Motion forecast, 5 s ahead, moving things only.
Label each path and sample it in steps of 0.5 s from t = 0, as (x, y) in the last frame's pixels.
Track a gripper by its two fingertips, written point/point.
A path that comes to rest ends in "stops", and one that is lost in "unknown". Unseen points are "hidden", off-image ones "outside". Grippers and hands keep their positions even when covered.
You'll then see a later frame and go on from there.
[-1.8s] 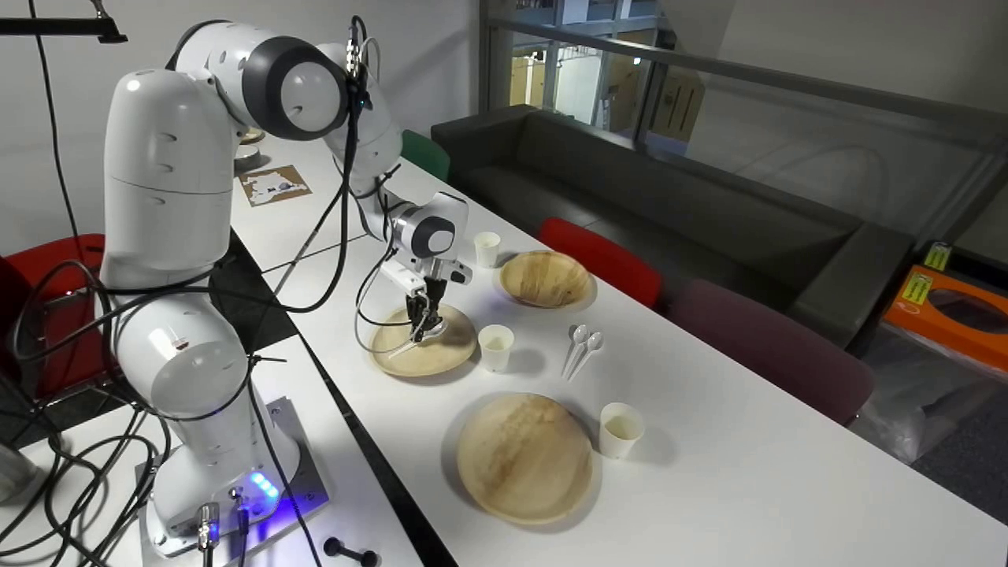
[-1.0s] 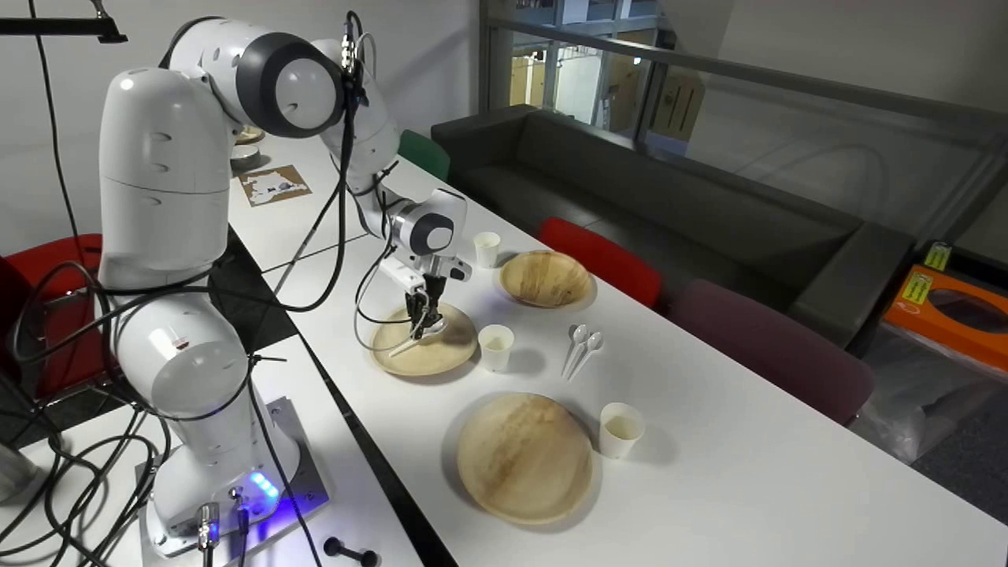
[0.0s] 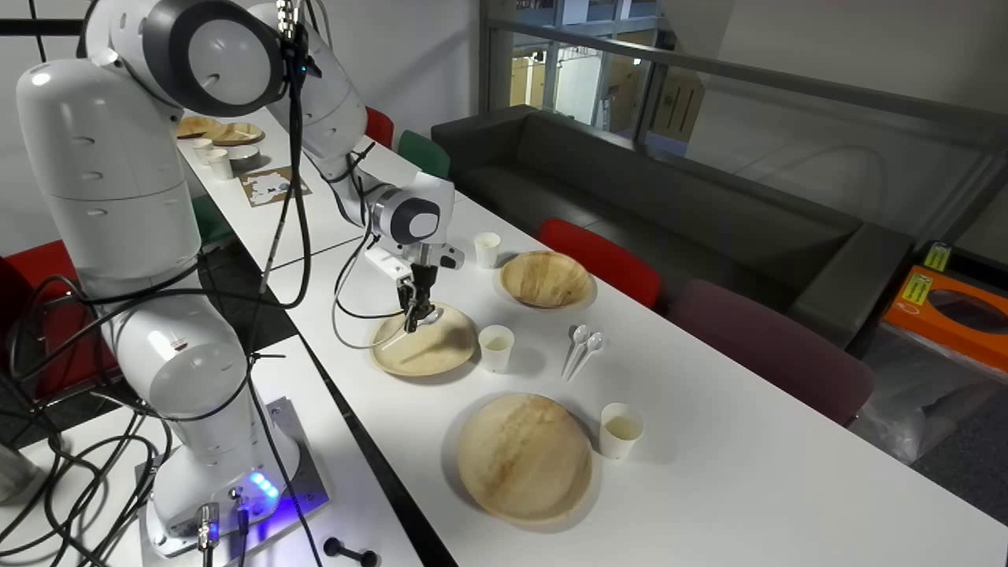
white plastic spoon: (409, 328) (413, 324) (417, 320) (421, 317) (425, 320) (424, 327) (424, 332) stops
gripper: (411, 332)/(410, 331) (412, 331)/(410, 329) (417, 325)/(415, 323) (423, 322)/(421, 320) (426, 324)/(425, 323) (424, 331)/(423, 330) (423, 338)/(422, 336) (427, 341)/(421, 337) (442, 338)/(424, 326) (448, 334)/(432, 324) (453, 332)/(442, 324)

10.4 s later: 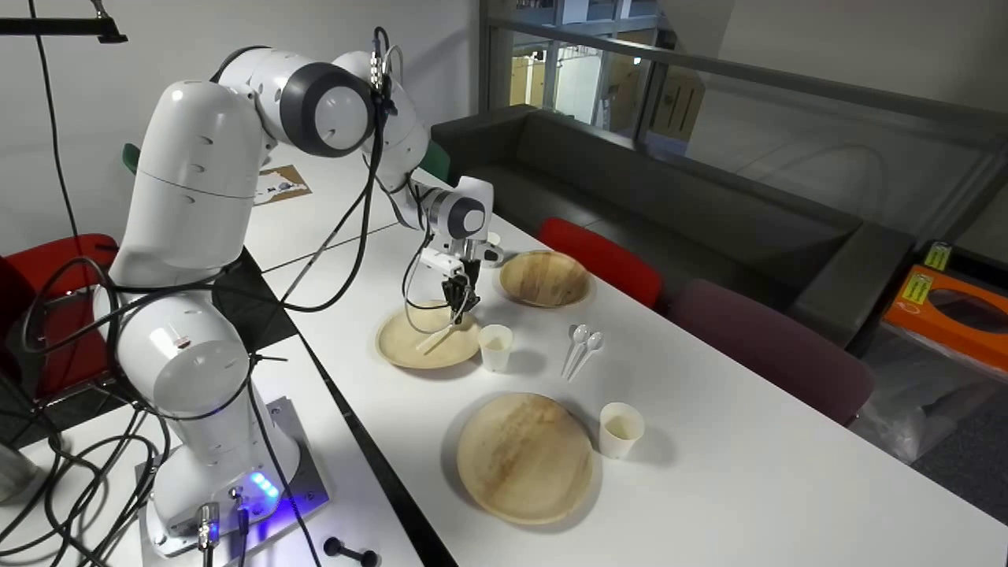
white plastic spoon: (444, 332) (440, 332) (434, 331) (427, 327) (425, 326) (422, 325) (426, 319) (466, 277) (535, 259) (612, 261) (630, 295)
gripper: (457, 325)/(456, 325) (450, 331)/(450, 330) (446, 319)/(445, 319) (443, 318)/(442, 317) (442, 317)/(442, 317) (438, 319)/(438, 319) (440, 306)/(440, 306) (481, 265)/(480, 265) (565, 228)/(565, 228) (634, 244)/(634, 244) (649, 285)/(649, 285)

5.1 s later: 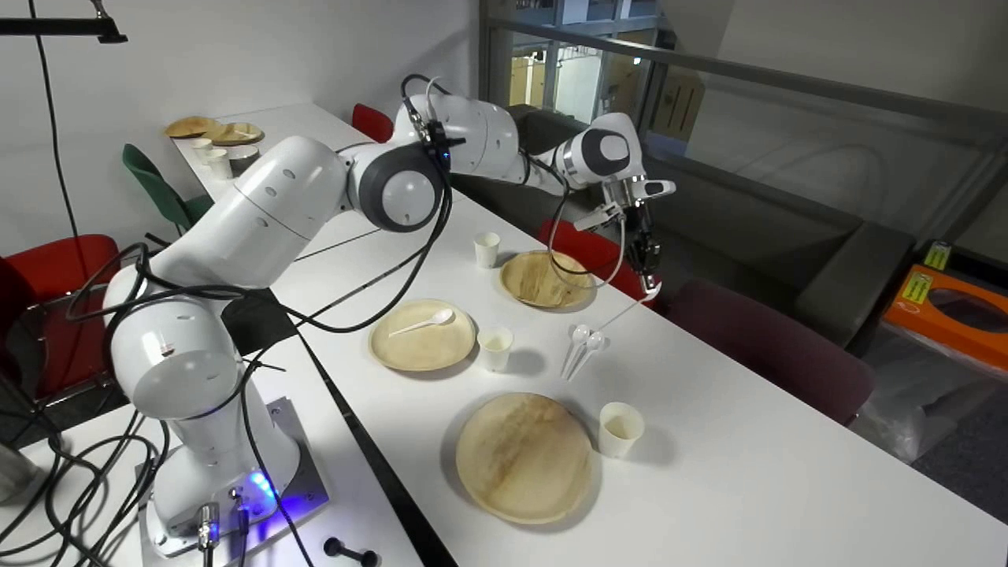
white plastic spoon: (632, 306) (620, 327) (609, 348) (602, 357) (598, 360) stops
gripper: (651, 292)/(651, 292) (652, 321)/(651, 321) (639, 351)/(638, 351) (611, 350)/(611, 350) (611, 345)/(597, 340) (626, 310)/(594, 299) (622, 310)/(589, 297) (608, 318)/(576, 305) (603, 314)/(571, 301) (576, 303)/(547, 289) (529, 294)/(503, 279)

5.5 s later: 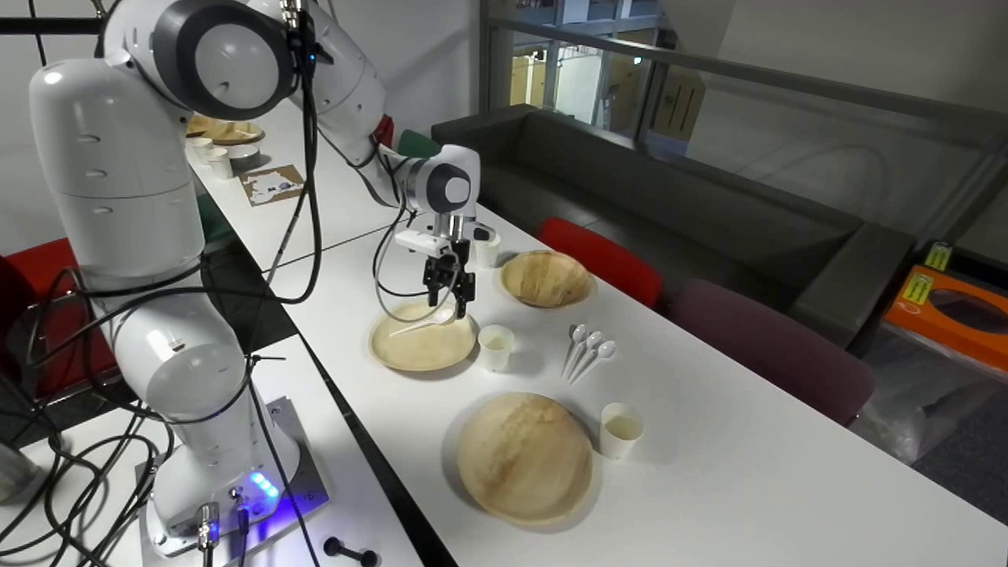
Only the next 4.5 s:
gripper: (461, 319)/(436, 307) (449, 323)/(424, 312) (450, 331)/(424, 319) (441, 337)/(415, 325) (427, 334)/(403, 320) (426, 333)/(403, 317) (428, 334)/(405, 318) (433, 337)/(411, 321) stops

